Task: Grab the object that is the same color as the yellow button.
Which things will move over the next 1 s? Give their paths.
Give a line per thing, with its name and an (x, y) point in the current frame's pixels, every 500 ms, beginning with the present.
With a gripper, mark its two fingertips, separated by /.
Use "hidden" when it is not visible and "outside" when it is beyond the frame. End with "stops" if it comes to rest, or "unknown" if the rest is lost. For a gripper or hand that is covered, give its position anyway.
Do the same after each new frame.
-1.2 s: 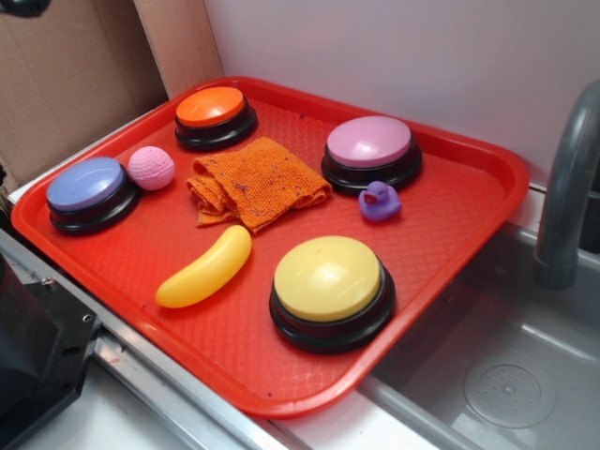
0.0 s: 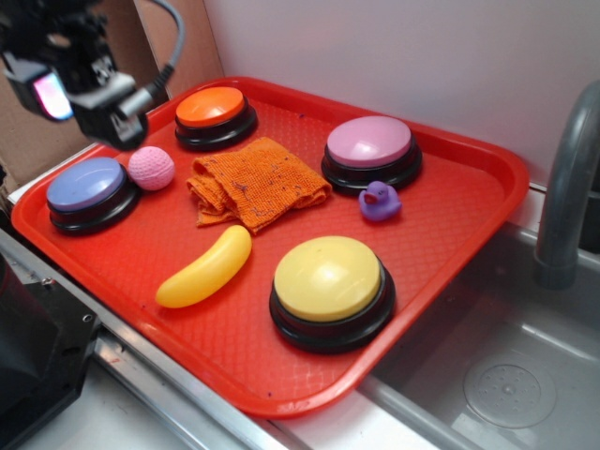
robot's right gripper: (77, 125)/(131, 146) (151, 230)/(199, 262) (181, 271)/(224, 308)

